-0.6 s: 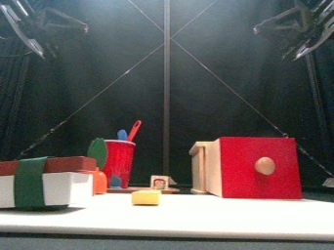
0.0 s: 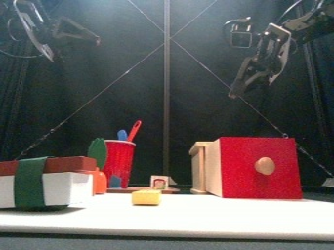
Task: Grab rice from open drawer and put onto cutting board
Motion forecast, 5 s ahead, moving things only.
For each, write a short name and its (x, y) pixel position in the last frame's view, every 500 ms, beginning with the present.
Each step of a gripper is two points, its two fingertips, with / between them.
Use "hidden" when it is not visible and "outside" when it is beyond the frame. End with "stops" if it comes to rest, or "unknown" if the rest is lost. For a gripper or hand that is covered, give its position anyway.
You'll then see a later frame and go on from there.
wooden rice block: hidden hidden hidden hidden hidden hidden hidden (246, 109) (244, 109) (241, 109) (239, 154)
left gripper: (98, 43)/(90, 51) (98, 49)/(90, 57) (99, 55)/(91, 62) (99, 56)/(91, 64) (99, 57)/(91, 64) (99, 60)/(91, 67) stops
right gripper: (231, 97)/(235, 98) (239, 122)/(240, 123) (247, 147)/(245, 148) (252, 161)/(244, 162) (255, 173)/(241, 173) (253, 188)/(238, 186) (248, 183)/(238, 182) (248, 133)/(241, 134) (240, 108)/(246, 110) (224, 108)/(251, 111) (216, 157)/(257, 159)

